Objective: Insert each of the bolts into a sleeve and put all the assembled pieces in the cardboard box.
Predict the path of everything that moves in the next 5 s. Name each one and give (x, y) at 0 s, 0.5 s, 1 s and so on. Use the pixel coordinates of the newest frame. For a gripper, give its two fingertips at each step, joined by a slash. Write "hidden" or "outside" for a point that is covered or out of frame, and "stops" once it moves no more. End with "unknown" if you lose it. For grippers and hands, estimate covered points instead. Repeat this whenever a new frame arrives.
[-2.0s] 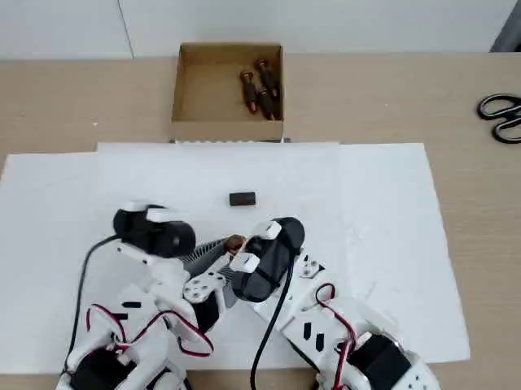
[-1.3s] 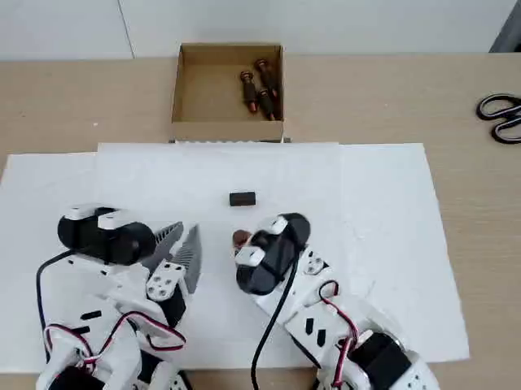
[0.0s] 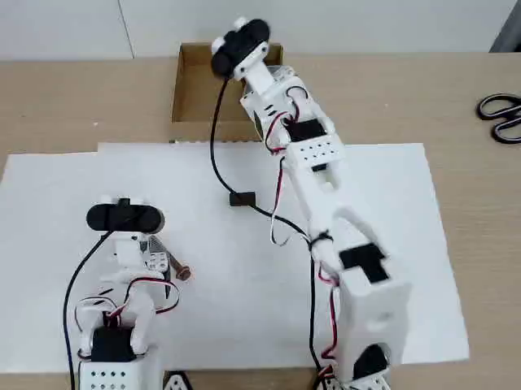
left gripper: (140, 226)/(148, 229) (140, 226)/(148, 229) (134, 230)/(142, 233) (125, 236)/(132, 239) (119, 237)/(127, 240) (107, 238)/(115, 240) (107, 238)/(115, 240) (107, 238)/(115, 240) (107, 233)/(115, 235) (109, 226)/(117, 227) (90, 211)/(99, 212)
right gripper: (245, 87)/(257, 77) (234, 90)/(248, 55) (239, 114)/(258, 90) (247, 165)/(264, 141) (251, 198)/(261, 170) (247, 209)/(250, 180) (245, 208)/(247, 186) (243, 208)/(243, 193) (258, 178)/(262, 164) (337, 174)/(344, 160) (361, 231)/(372, 218)

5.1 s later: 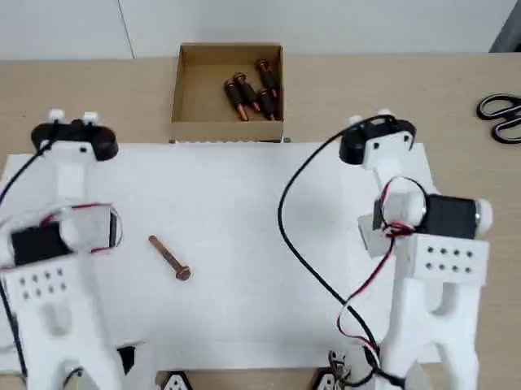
copper bolt: (169, 258) (169, 258) (169, 258) (169, 258) (169, 258) (169, 258) (165, 253) (162, 248) (149, 231) (137, 214) (134, 211)
left gripper: (86, 207)/(96, 208) (122, 241)/(131, 242) (151, 266)/(160, 268) (157, 256)/(170, 258) (162, 247)/(185, 254) (164, 270)/(183, 266) (164, 266)/(180, 261) (163, 262)/(177, 256) (152, 242)/(161, 234) (141, 223)/(145, 211) (133, 208)/(144, 181)
right gripper: (366, 240)/(377, 228) (374, 252)/(387, 244) (381, 262)/(396, 256) stops

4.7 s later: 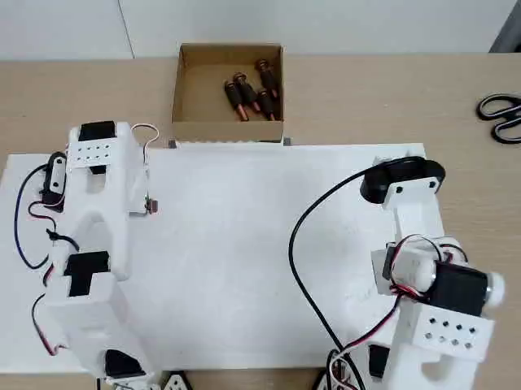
copper bolt: (132, 207) (136, 213) (136, 213) (136, 213) (136, 213) (136, 213) (134, 213) (133, 210) hidden hidden (172, 179)
dark sleeve: hidden hidden hidden hidden hidden hidden hidden hidden hidden (372, 227) (337, 202)
left gripper: (137, 215)/(138, 202) (130, 202)/(147, 167) (110, 159)/(150, 141) (102, 172)/(144, 180) (110, 184)/(132, 195) (126, 195)/(133, 211) (140, 205)/(143, 221) (142, 202)/(146, 215) (145, 180)/(152, 192) (151, 180)/(162, 188) (164, 176)/(179, 179)
right gripper: (381, 262)/(396, 256) (378, 265)/(392, 259) (378, 265)/(392, 259) (378, 265)/(392, 259) (378, 265)/(392, 259) (378, 264)/(392, 259) (377, 264)/(392, 258) (377, 264)/(392, 258) (369, 251)/(386, 244) (363, 236)/(381, 228) (327, 208)/(346, 202)

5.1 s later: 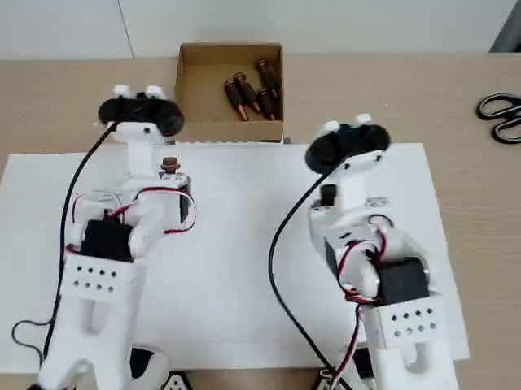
copper bolt: (172, 179) (173, 188) (173, 186) (190, 194) (201, 195) (212, 198) (217, 207) (218, 216) (221, 223) (223, 227) (226, 227)
dark sleeve: (329, 197) (255, 220) (237, 226) hidden hidden hidden hidden hidden hidden hidden hidden
left gripper: (167, 174)/(182, 175) (164, 180)/(180, 175) (160, 180)/(172, 169) (178, 188)/(190, 176) (189, 188)/(201, 177) (200, 189)/(214, 181) (204, 198)/(224, 193) (206, 209)/(227, 206) (209, 217)/(229, 216) (207, 220)/(228, 222) (201, 213)/(225, 221)
right gripper: (318, 202)/(338, 196) (245, 224)/(261, 214) (225, 231)/(242, 219) (223, 239)/(237, 227) (223, 241)/(236, 230) (224, 242)/(237, 231) (221, 243)/(234, 232) stops

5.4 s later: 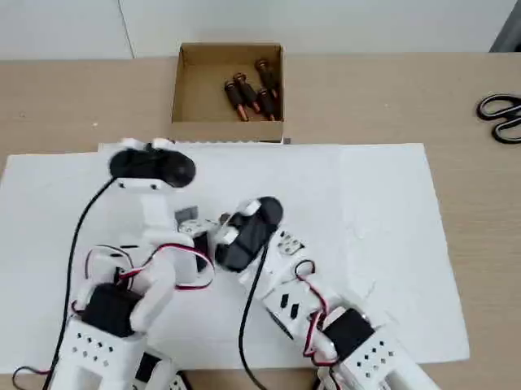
copper bolt: (228, 227) (240, 216) hidden hidden (231, 85) (229, 80) (225, 66) (227, 75) stops
dark sleeve: hidden hidden hidden (247, 91) (236, 88) (227, 82) (224, 71) (224, 79) stops
left gripper: (195, 208)/(223, 221) (169, 218)/(185, 223) (160, 227)/(170, 228) (161, 232)/(170, 234) (159, 233)/(167, 235) (156, 230)/(165, 233) stops
right gripper: (221, 240)/(234, 227) (232, 227)/(246, 216) (243, 173)/(257, 162) (244, 112)/(256, 101) (234, 93)/(244, 78) (229, 88)/(238, 65) (226, 77)/(233, 49) (225, 70)/(234, 40) (242, 69)/(251, 49) (320, 53)/(332, 39) (378, 74)/(391, 65)

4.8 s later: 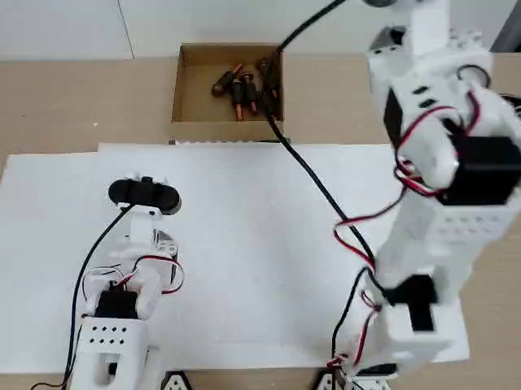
right gripper: (375, 41)/(389, 28) (370, 130)/(383, 124) (359, 191)/(371, 185) (349, 236)/(359, 229) (336, 246)/(346, 241) stops

